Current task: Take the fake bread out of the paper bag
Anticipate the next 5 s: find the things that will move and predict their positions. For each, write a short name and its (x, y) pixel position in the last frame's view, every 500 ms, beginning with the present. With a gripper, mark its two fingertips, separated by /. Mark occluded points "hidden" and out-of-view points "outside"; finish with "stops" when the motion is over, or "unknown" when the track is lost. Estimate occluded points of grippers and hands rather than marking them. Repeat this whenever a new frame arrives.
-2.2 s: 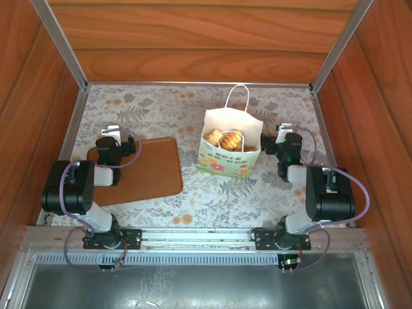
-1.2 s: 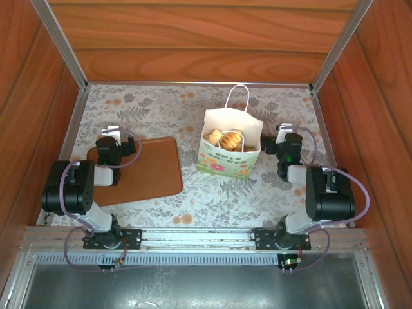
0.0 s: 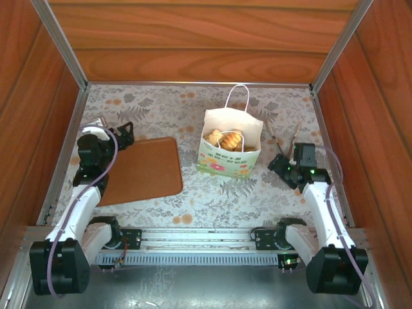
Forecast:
printed paper bag: (229, 142) (229, 142) (227, 140) (224, 135) (221, 131) (220, 129) (220, 129) (218, 127) (213, 123) (199, 112) (185, 100)
ridged fake bread: (231, 140) (231, 140) (228, 137) (223, 131) (218, 126) (217, 125) (216, 124) (215, 122) (210, 117) (195, 105) (180, 93)
robot's left gripper: (113, 128)/(131, 123) (143, 133)/(158, 132) (141, 133)/(157, 133) (159, 121)/(172, 123) (182, 89)/(194, 89) (188, 89)/(194, 88) (184, 87)/(187, 85) (189, 89)/(191, 87) (188, 77)/(188, 77) (160, 61)/(160, 61) (152, 52)/(152, 52)
robot's right gripper: (270, 163)/(285, 176) (250, 178)/(258, 189) (244, 170)/(250, 179) (237, 164)/(244, 172) (235, 150)/(242, 157) (234, 151)/(241, 158) (233, 157)/(240, 163) (227, 160)/(234, 167) (221, 148)/(227, 154) (203, 124)/(209, 130) (205, 136)/(213, 141)

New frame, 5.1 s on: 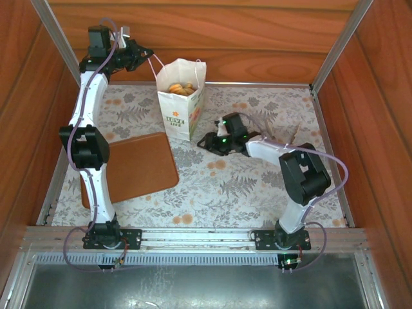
printed paper bag: (182, 97) (183, 97) (184, 97) (184, 97) (168, 99) (153, 101) (145, 104) (138, 106) (132, 108) stops
brown tray: (128, 171) (128, 171) (131, 172) (158, 186) (184, 178) (203, 168) (207, 160) (211, 152) (215, 145) stops
ridged fake bread: (176, 90) (177, 91) (178, 91) (178, 91) (161, 94) (145, 98) (136, 101) (128, 104) (121, 106) stops
robot's left gripper: (152, 51)/(152, 51) (153, 58)/(153, 58) (153, 58)/(153, 58) (152, 57)/(152, 57) (145, 61)/(145, 61) (120, 73)/(120, 73) (99, 80)/(99, 80) (94, 83)/(94, 83) (95, 83)/(95, 83) (99, 86)/(99, 86) (98, 89)/(100, 85)
robot's right gripper: (198, 145)/(206, 149) (170, 165)/(179, 164) (178, 169)/(179, 169) (205, 188)/(206, 188) (241, 183)/(242, 183) (253, 179)/(254, 179) (258, 171)/(258, 171) (261, 164)/(262, 164) (259, 155)/(260, 155) (260, 153)/(261, 153) (255, 151)/(262, 152)

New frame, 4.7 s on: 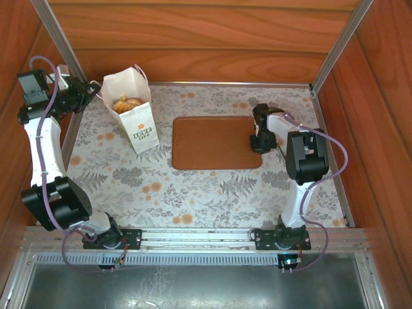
printed paper bag: (132, 108) (132, 108) (132, 108) (132, 108) (128, 110) (122, 112) (117, 114) (123, 126) (135, 131) (133, 134) (128, 135)
ridged fake bread: (121, 106) (121, 106) (121, 106) (121, 106) (118, 106) (114, 105) (110, 105) (122, 122) (139, 126) (141, 128) (138, 131)
robot's left gripper: (99, 87)/(99, 87) (98, 89)/(100, 84) (98, 89)/(99, 85) (100, 87)/(100, 87) (101, 87)/(101, 87) (101, 86)/(101, 86) (86, 64)/(86, 64) (112, 82)/(112, 82) (132, 95)/(132, 95) (125, 103)/(125, 103) (134, 105)/(134, 105)
robot's right gripper: (260, 153)/(262, 153) (251, 140)/(259, 141) (201, 111)/(210, 112) (157, 86)/(166, 85) (141, 77)/(153, 71) (145, 70)/(145, 70) (151, 84)/(151, 84) (158, 124)/(158, 124) (175, 137)/(175, 137) (170, 145)/(170, 145) (173, 149)/(174, 150)

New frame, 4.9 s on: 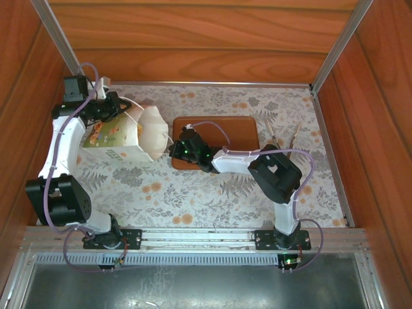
ridged fake bread: (136, 130) (145, 133) (149, 133) (148, 132) (149, 132) stops
robot's left gripper: (130, 104)/(130, 104) (138, 108)/(138, 108) (136, 109)/(136, 109) (140, 110)/(140, 110) (150, 112)/(150, 112) (154, 114)/(154, 114) (155, 112)/(156, 111) (158, 113)/(158, 113) (157, 111)/(157, 111) stops
robot's right gripper: (171, 147)/(171, 147) (179, 151)/(183, 153) (181, 149)/(182, 149) (179, 151)/(181, 152) (189, 150)/(195, 151) (213, 146)/(220, 148) (233, 149)/(241, 151) (259, 151)/(269, 156) (282, 151)/(296, 156) (281, 151)/(298, 153) (278, 152)/(295, 153)

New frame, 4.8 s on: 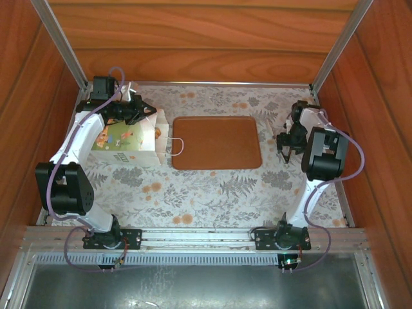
kitchen tongs: (284, 140) (284, 140) (284, 140) (284, 140) (284, 140) (283, 137) (281, 131) (272, 137) (254, 139) (217, 152) (187, 158)
robot's right gripper: (279, 153)/(296, 154) (277, 152)/(294, 152) (277, 150)/(293, 151) (279, 150)/(291, 150) (277, 149)/(292, 150) (278, 149)/(291, 149) (273, 145)/(283, 145) (267, 144)/(277, 145) (252, 148)/(259, 149) (216, 162)/(222, 161) (188, 162)/(193, 154)

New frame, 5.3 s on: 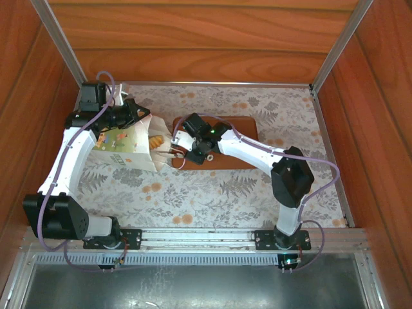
ridged fake bread: (153, 142) (153, 142) (153, 144) (160, 149) (182, 145) (204, 139) (217, 141) (227, 142) (229, 142) (230, 142) (242, 141)
kitchen tongs: (180, 154) (175, 150) (173, 150) (185, 154) (209, 159) (230, 162) (235, 163) (241, 154) (237, 148) (236, 147) (246, 144)
robot's right gripper: (188, 160)/(193, 149) (185, 153)/(188, 141) (185, 152)/(186, 145) (197, 158)/(199, 152) (206, 167)/(209, 162) (237, 170)/(242, 169) (235, 172)/(243, 173) (241, 161)/(253, 160) (239, 151)/(251, 146) (238, 151)/(247, 146) (243, 147)/(251, 145)

